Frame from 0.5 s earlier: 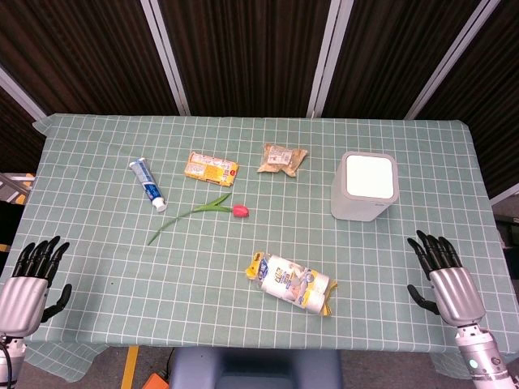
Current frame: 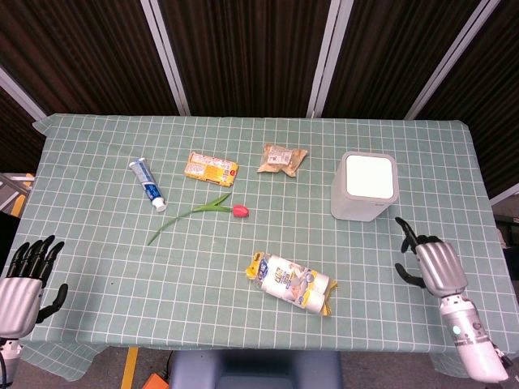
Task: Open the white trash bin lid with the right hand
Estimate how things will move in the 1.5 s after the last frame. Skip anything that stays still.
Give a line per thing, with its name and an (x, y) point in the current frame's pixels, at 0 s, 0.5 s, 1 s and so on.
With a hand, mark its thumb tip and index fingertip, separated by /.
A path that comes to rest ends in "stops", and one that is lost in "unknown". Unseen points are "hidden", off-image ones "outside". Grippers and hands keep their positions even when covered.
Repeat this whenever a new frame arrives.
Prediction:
right hand: (397, 265)/(397, 219) (378, 239)/(376, 194) (373, 234)/(372, 188) (395, 265)/(394, 219)

